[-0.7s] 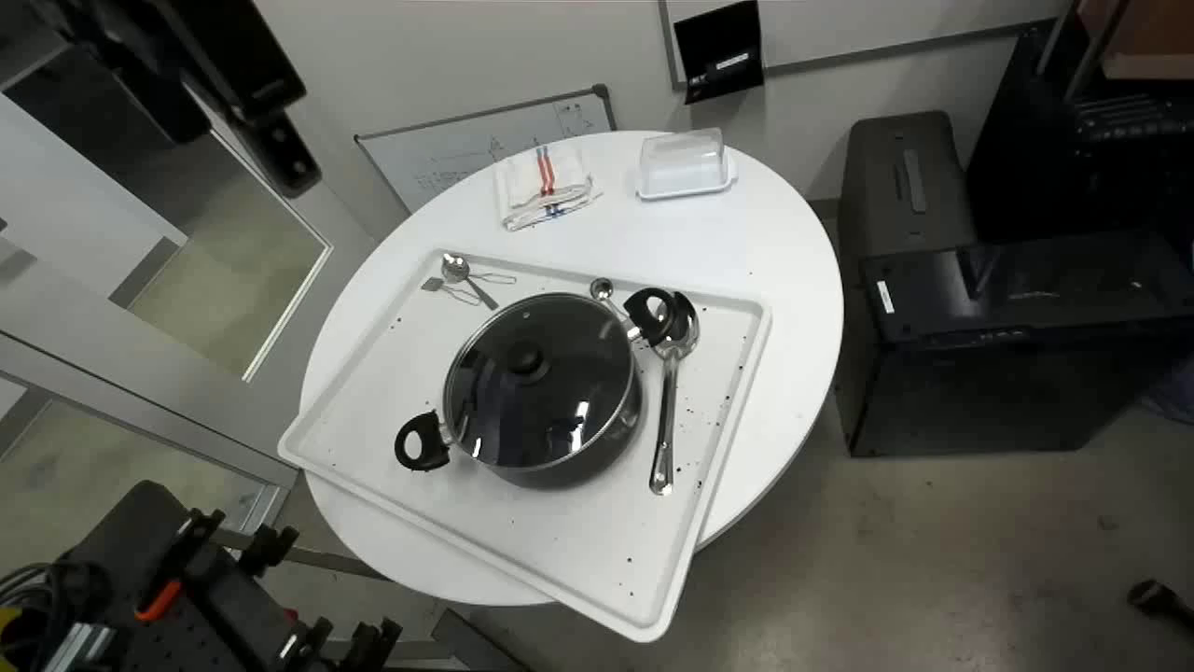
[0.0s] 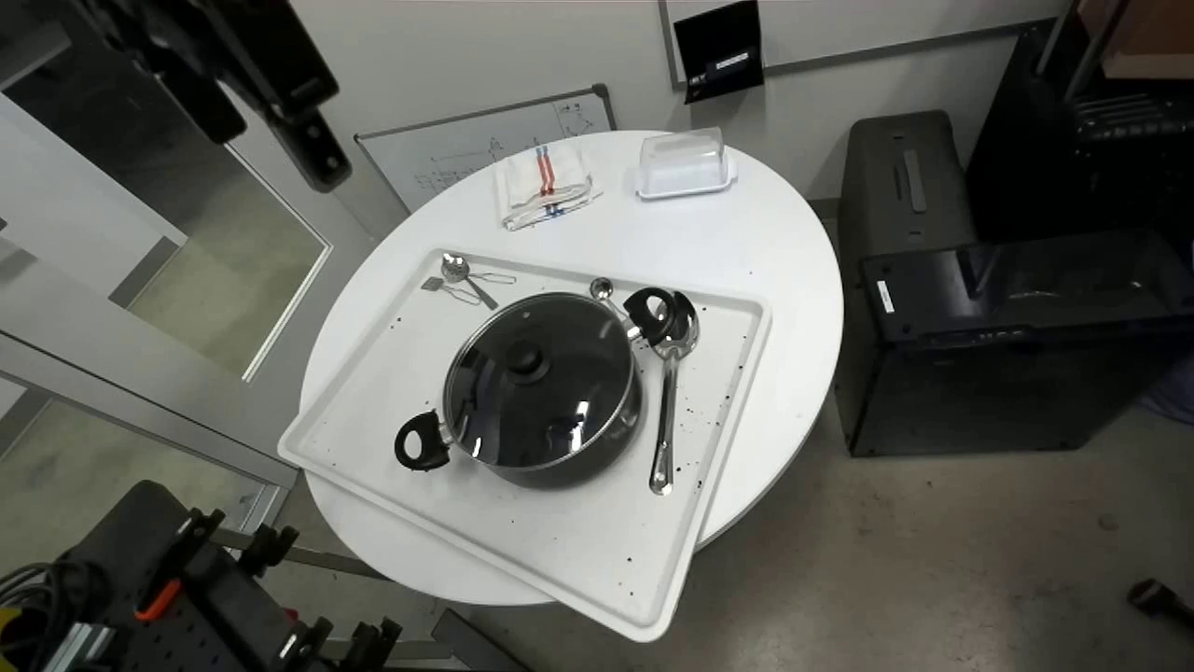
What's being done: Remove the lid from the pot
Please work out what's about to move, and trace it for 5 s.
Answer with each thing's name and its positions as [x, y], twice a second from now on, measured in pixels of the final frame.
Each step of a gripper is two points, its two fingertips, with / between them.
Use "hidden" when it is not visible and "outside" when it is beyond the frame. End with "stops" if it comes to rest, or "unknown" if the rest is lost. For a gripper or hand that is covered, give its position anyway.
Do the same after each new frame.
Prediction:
glass lid with black knob: [537, 379] [537, 379] [537, 379] [537, 379] [537, 379] [537, 379] [537, 379] [537, 379] [536, 378] [524, 367] [507, 358]
gripper: [337, 187]/[243, 146] [430, 237]/[352, 205] [500, 283]/[436, 256] [537, 329]/[481, 304] [546, 353]/[492, 330] [552, 366]/[500, 343] [552, 369]/[502, 347] [544, 369]/[516, 357] [544, 370]/[517, 357] [534, 353]/[505, 341] [514, 342]/[484, 335]

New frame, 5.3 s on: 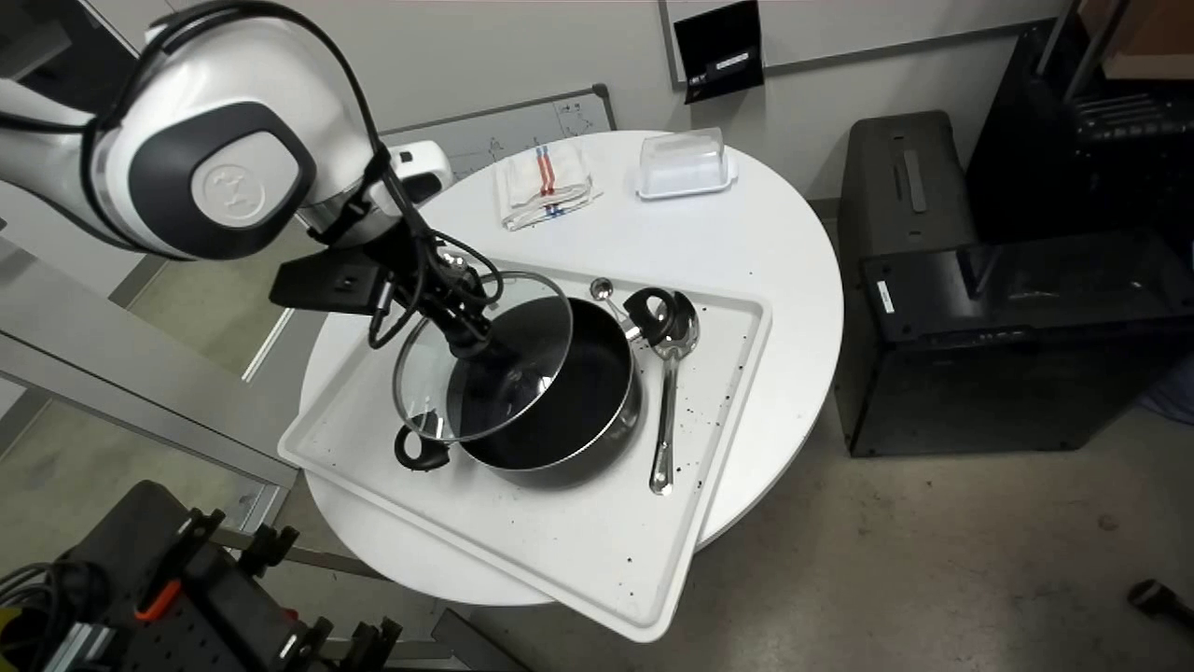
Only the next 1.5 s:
glass lid with black knob: [483, 355] [435, 344] [405, 345] [408, 351]
gripper: [487, 336]/[458, 333] [436, 324]/[409, 328] [406, 324]/[381, 332] [403, 328]/[378, 337]

